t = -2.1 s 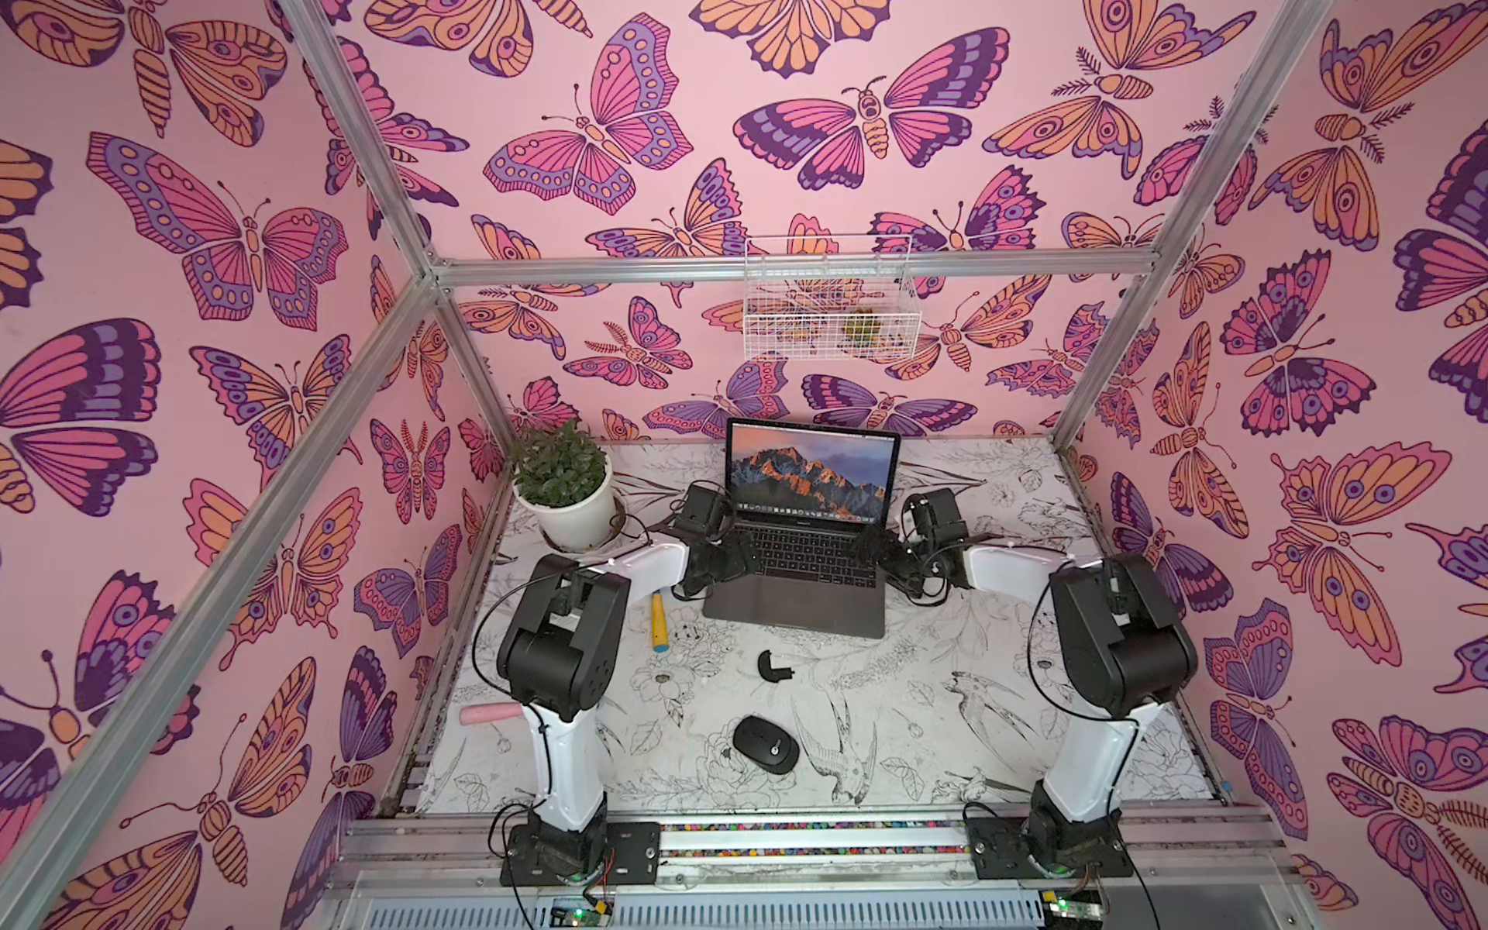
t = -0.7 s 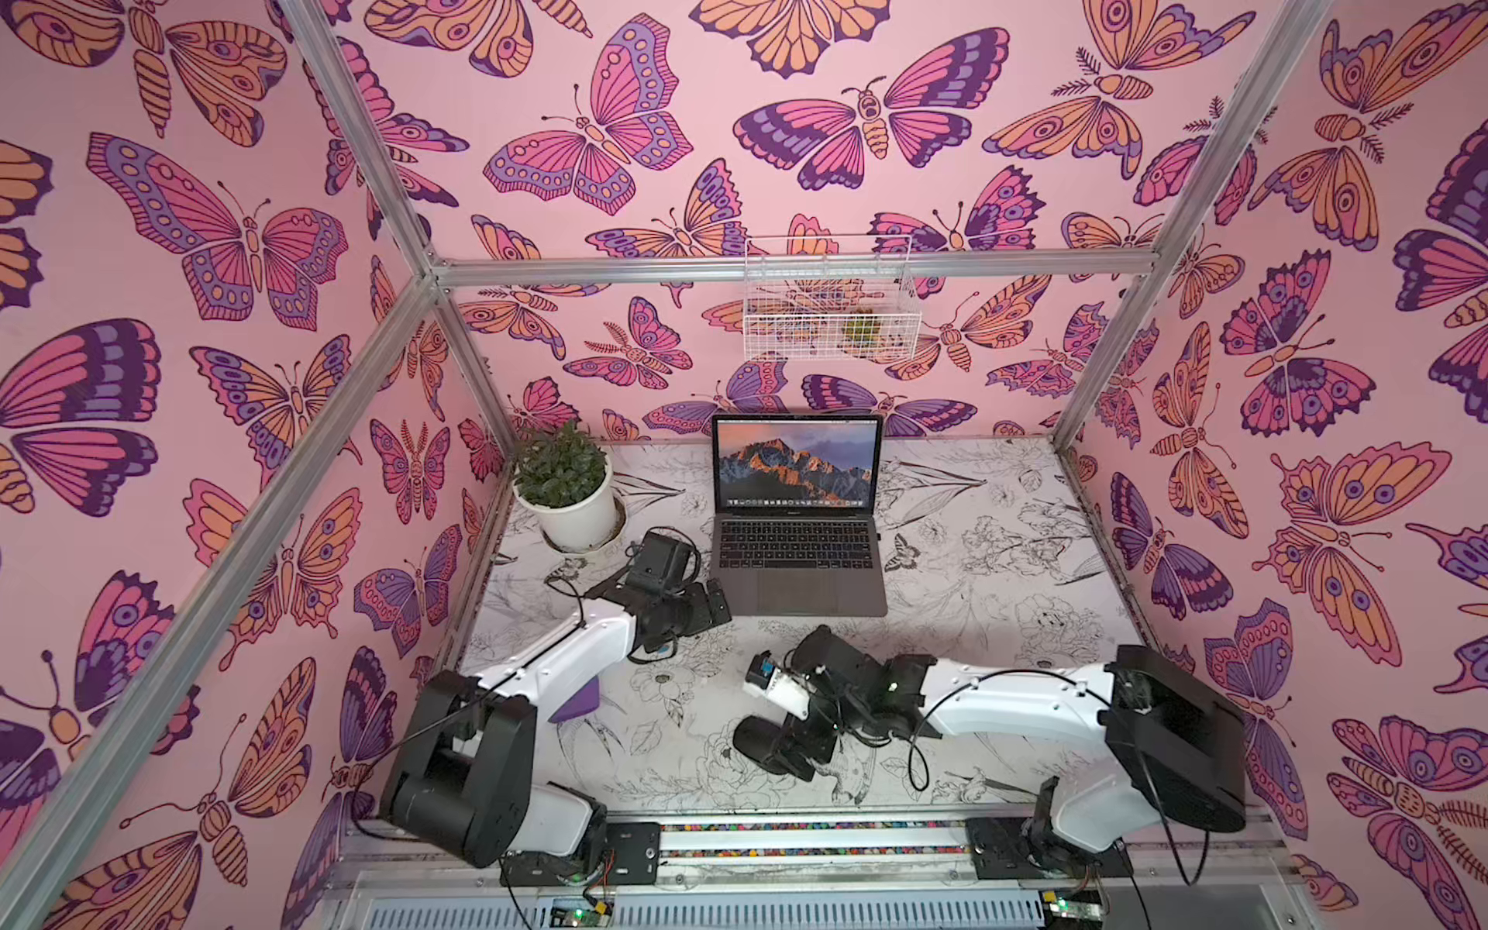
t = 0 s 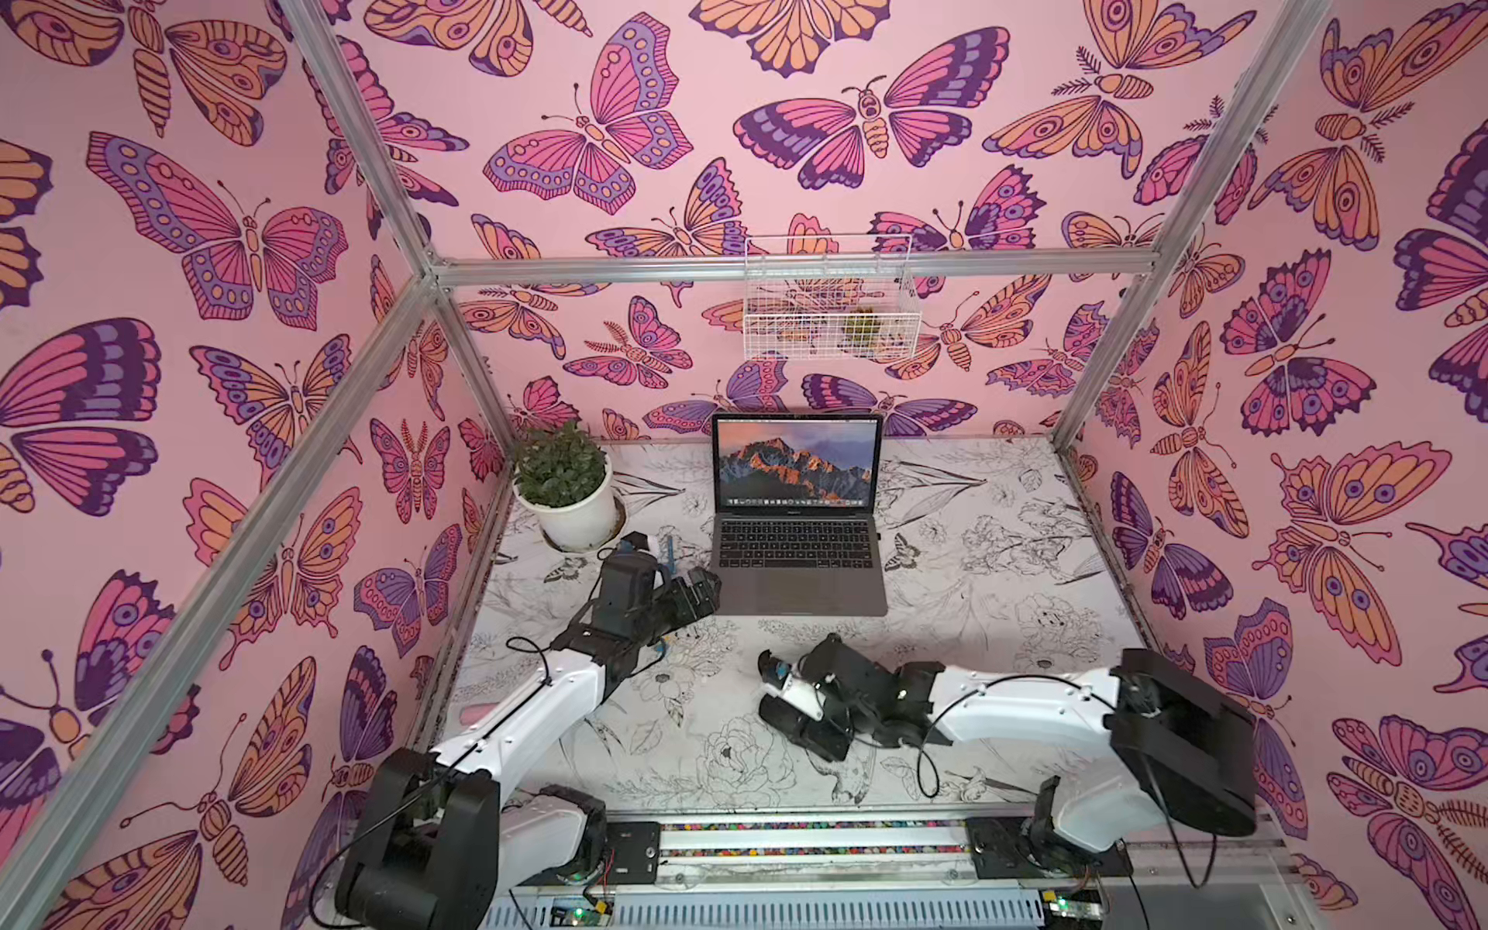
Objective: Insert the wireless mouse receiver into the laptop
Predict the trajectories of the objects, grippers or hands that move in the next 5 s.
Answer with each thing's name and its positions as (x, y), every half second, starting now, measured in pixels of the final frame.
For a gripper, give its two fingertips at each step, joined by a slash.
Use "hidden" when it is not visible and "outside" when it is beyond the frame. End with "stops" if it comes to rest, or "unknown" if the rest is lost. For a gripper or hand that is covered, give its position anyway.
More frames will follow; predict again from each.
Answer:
black wireless mouse: (790, 721) (852, 598) (851, 616) (853, 603) (855, 591) (840, 579) (832, 532) (824, 505) (818, 499) (812, 495) (801, 509)
robot's left gripper: (671, 602)/(718, 581) (760, 559)/(800, 607) (820, 571)/(833, 627) (831, 608)/(833, 622) (827, 592)/(830, 604) (830, 599)/(831, 608) (802, 539)/(828, 562) (760, 508)/(796, 504) (782, 507)/(802, 494) (795, 492)/(807, 483) (805, 485)/(809, 481)
robot's right gripper: (791, 739)/(805, 706) (857, 588)/(875, 581) (840, 628)/(852, 621) (838, 620)/(850, 618) (842, 596)/(847, 572) (828, 587)/(829, 577) (823, 528)/(828, 525) (824, 483)/(829, 489) (836, 490)/(838, 499) (814, 487)/(813, 496) (811, 488)/(811, 497)

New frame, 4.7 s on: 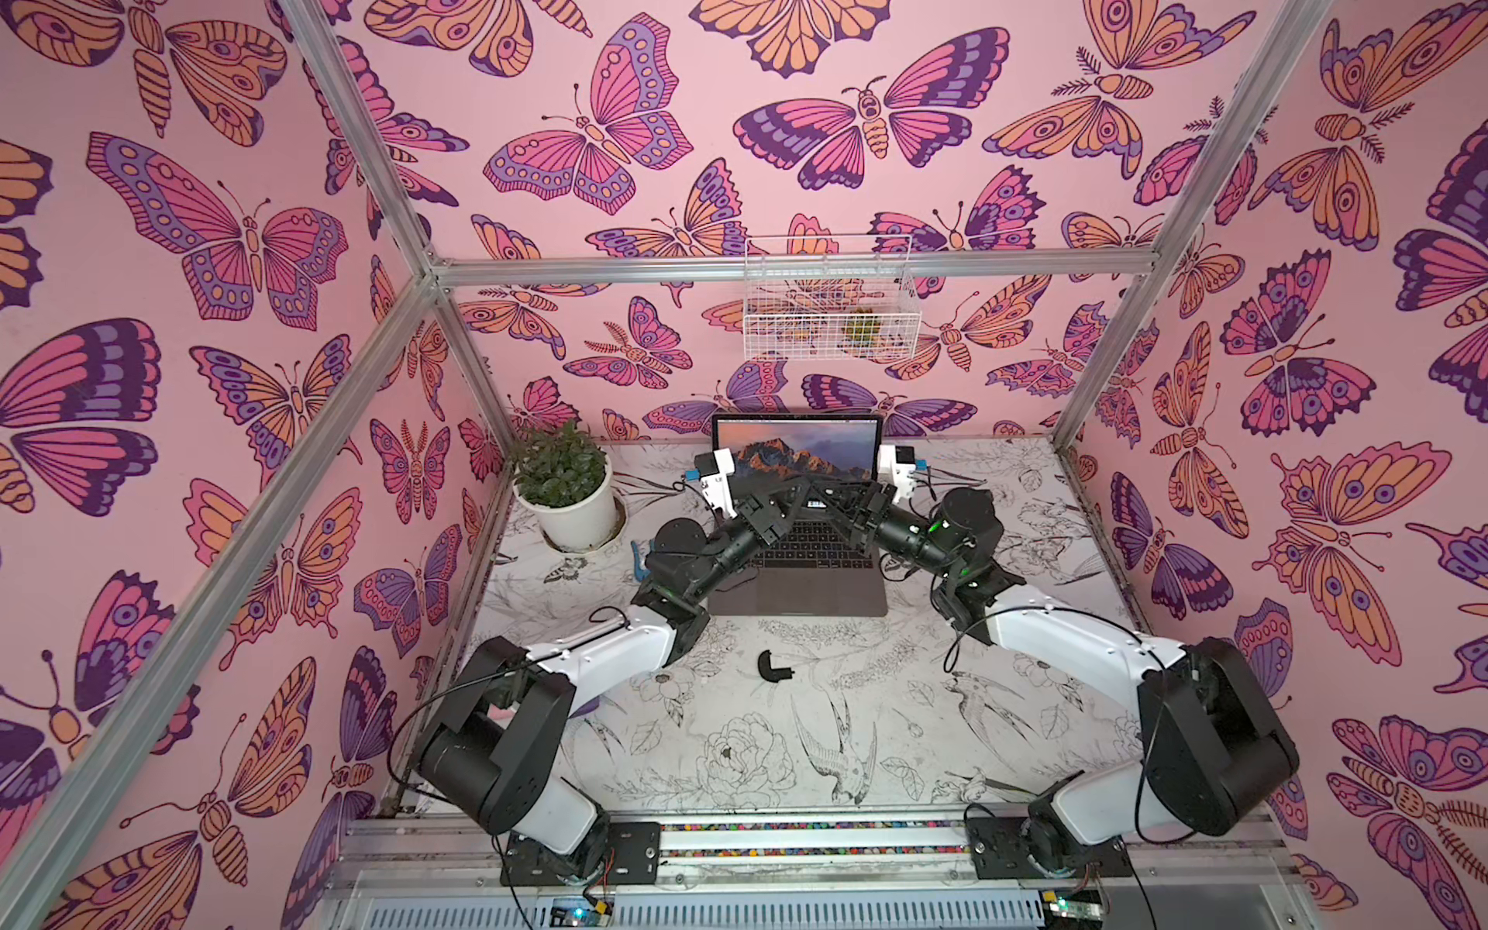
black wireless mouse: (809, 495) (796, 516) (737, 560) (682, 594) (645, 621) (633, 635) (664, 633) (720, 608) (762, 568) (777, 523) (774, 505)
black mouse battery cover: (772, 667) (772, 667) (772, 667) hidden hidden hidden hidden hidden (905, 561) (867, 511) (832, 477)
robot's left gripper: (801, 487)/(808, 481) (805, 487)/(809, 483) (721, 550)/(729, 544) (646, 589)/(658, 584) (618, 621)/(631, 614) (620, 623)/(633, 616) (643, 624)/(655, 618) (713, 607)/(723, 601) (754, 556)/(760, 550) (767, 513)/(770, 506) (764, 499)/(764, 493)
robot's right gripper: (812, 488)/(811, 497) (812, 490)/(813, 499) (840, 556)/(872, 574) (760, 643)/(789, 641) (750, 680)/(770, 673) (753, 671)/(766, 667) (811, 666)/(813, 666) (906, 618)/(907, 619) (902, 559)/(903, 560) (866, 508)/(866, 508) (839, 482)/(839, 482)

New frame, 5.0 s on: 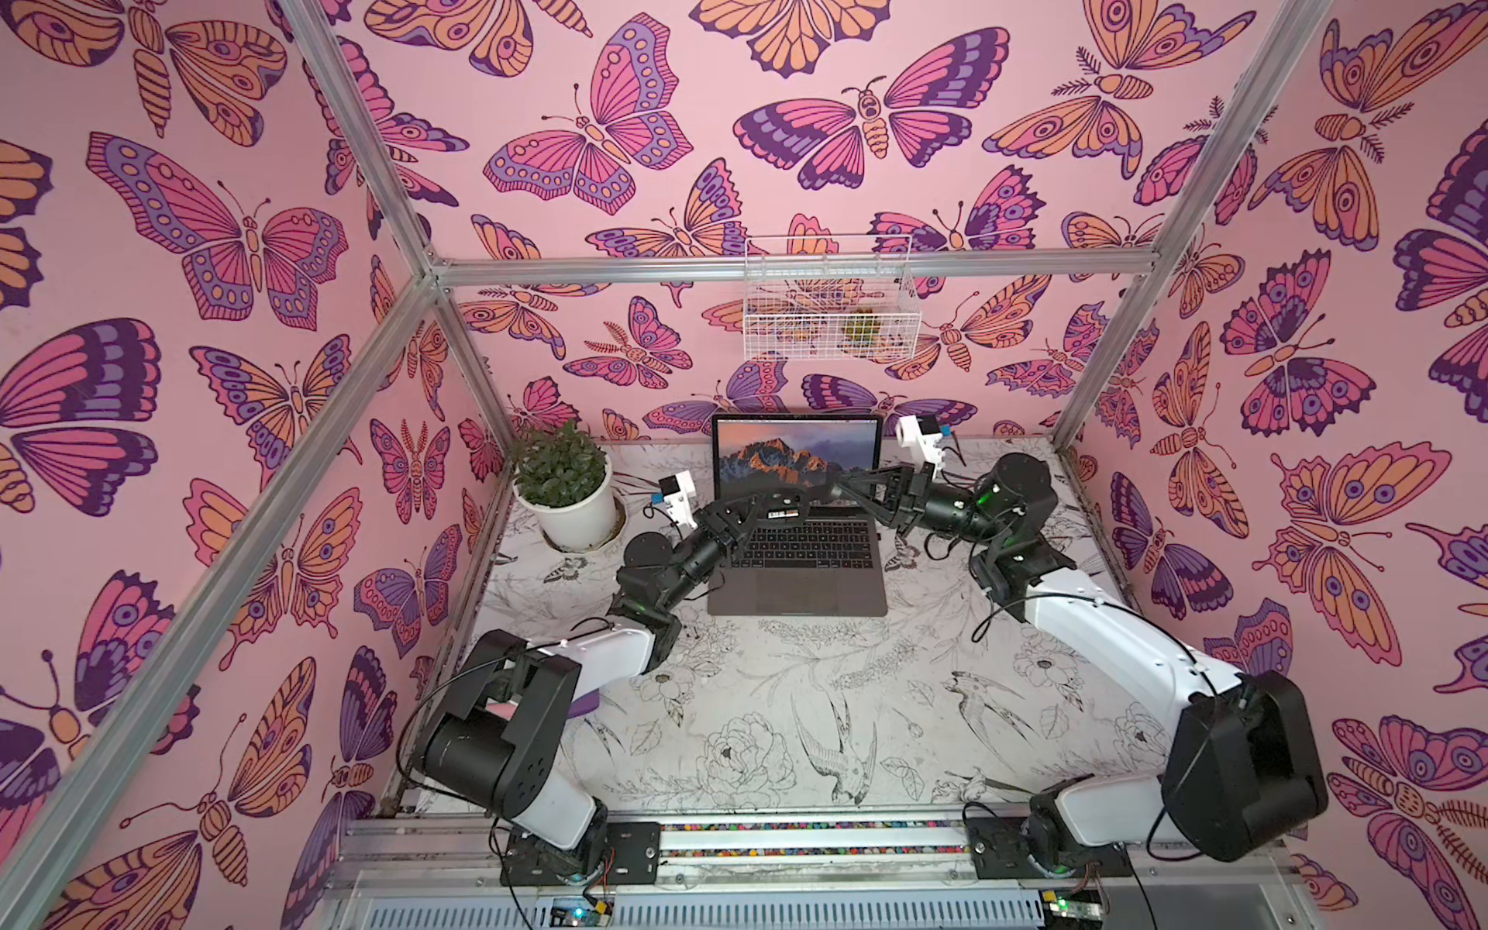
black mouse battery cover: (832, 477) (804, 484) (800, 488) (797, 490) (796, 489) (796, 489) (793, 490) (785, 495) stops
robot's right gripper: (839, 482)/(839, 482) (812, 484)/(811, 485) (810, 491)/(809, 492) (809, 493)/(809, 494) (808, 495)/(807, 495) (806, 491)/(806, 491) (806, 491)/(805, 492) (799, 500)/(798, 500) stops

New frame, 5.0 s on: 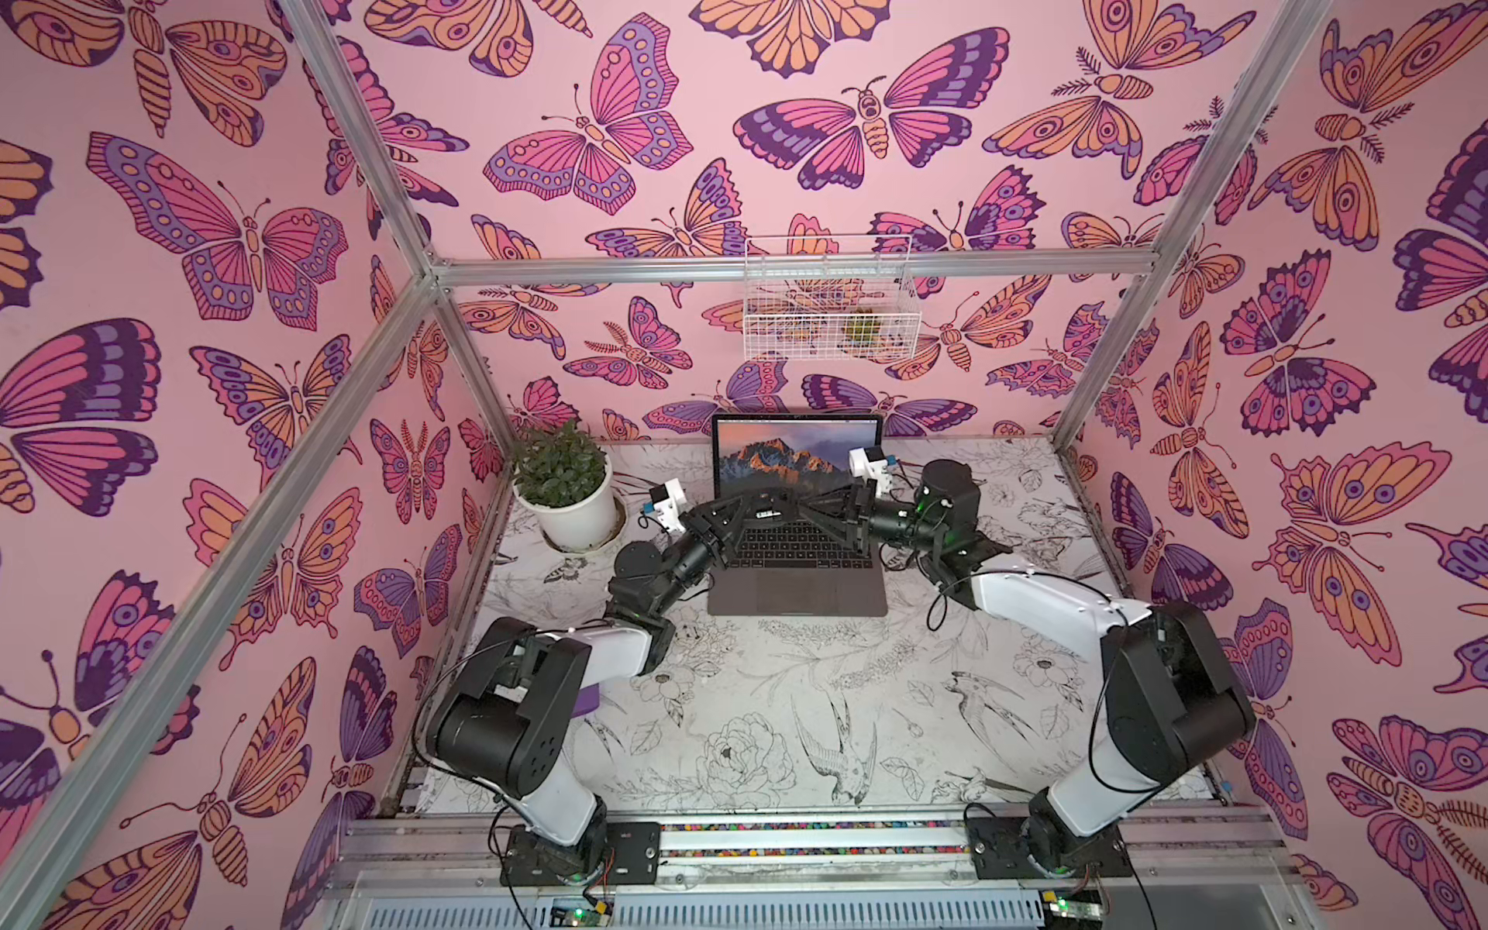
black wireless mouse: (763, 507) (763, 509) (763, 509) (770, 511) (770, 509) (758, 517) (735, 542) (702, 557) (681, 577) (676, 583) (686, 575)
black mouse battery cover: (784, 500) (784, 502) (784, 502) (790, 507) (790, 505) (798, 635) (807, 644) hidden (807, 651) (807, 653) hidden
robot's left gripper: (754, 501)/(752, 494) (756, 503)/(754, 496) (756, 503)/(754, 496) (763, 507)/(761, 501) (761, 506)/(759, 500) (752, 506)/(750, 499) (728, 538)/(730, 530) (686, 555)/(692, 548) (668, 578)/(673, 570) (663, 580)/(668, 572) (679, 569)/(684, 561)
robot's right gripper: (799, 504)/(799, 511) (798, 504)/(799, 514) (798, 508)/(799, 511) (809, 512)/(810, 515) (809, 510)/(810, 514) (810, 506)/(810, 506) (800, 596)/(826, 597) (782, 651)/(812, 642) (784, 644)/(803, 640) (803, 646)/(804, 646) (857, 534)/(858, 534)

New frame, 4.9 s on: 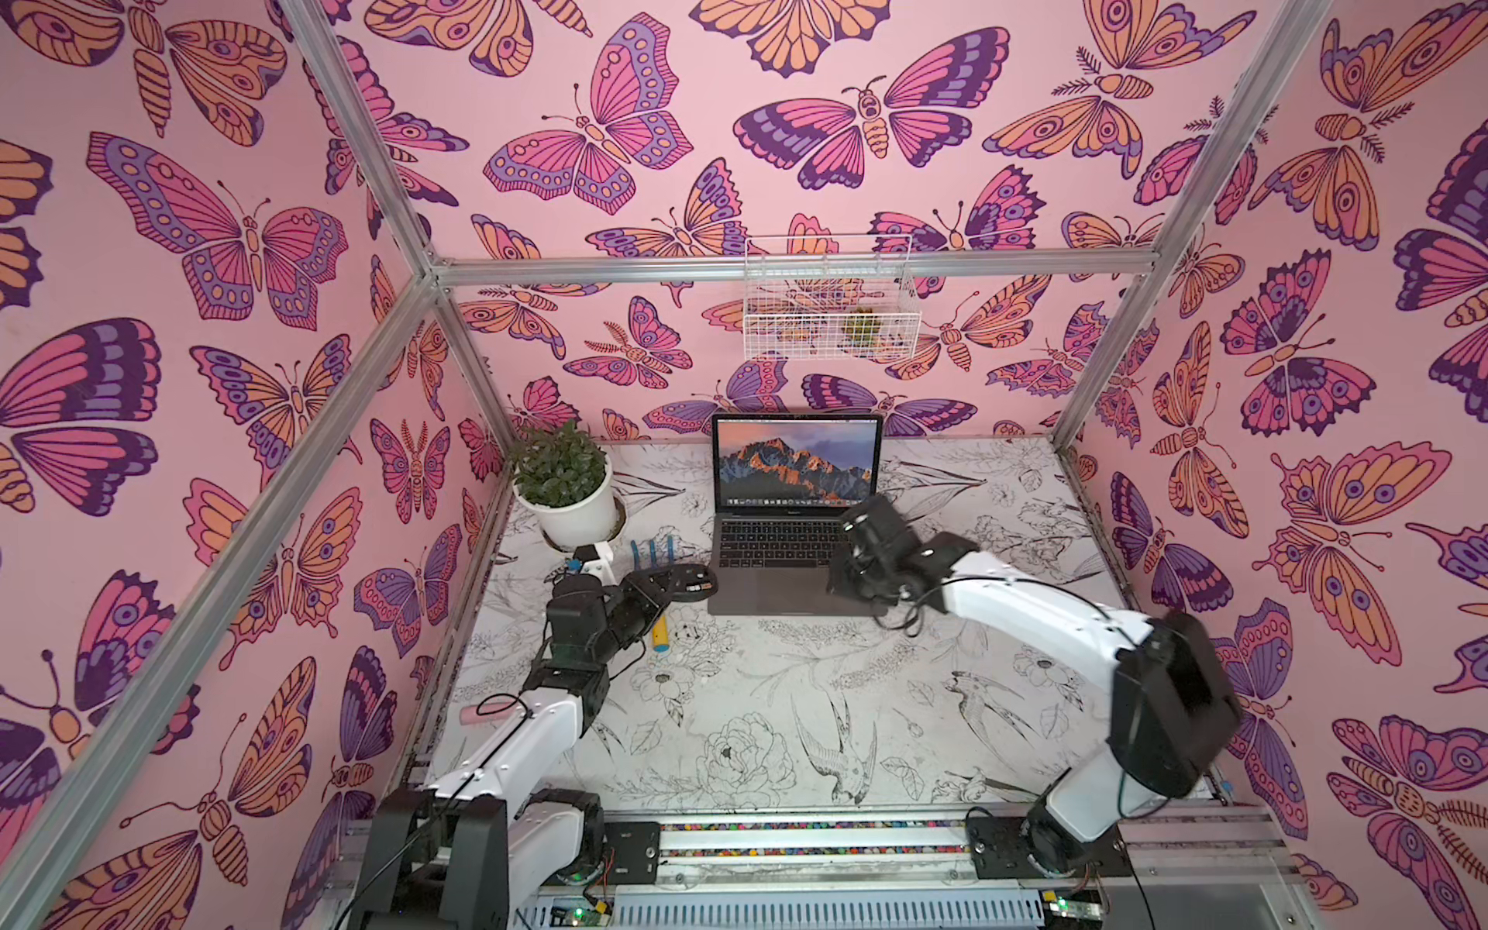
black wireless mouse: (681, 581) (704, 551) (728, 520) (746, 495) stops
robot's left gripper: (671, 577)/(676, 569) (729, 524)/(730, 517) (738, 494)/(737, 486) stops
robot's right gripper: (835, 582)/(836, 582) (857, 474)/(857, 475) (823, 488)/(823, 488) (790, 488)/(789, 489) (785, 478)/(785, 478) (783, 485)/(783, 486) stops

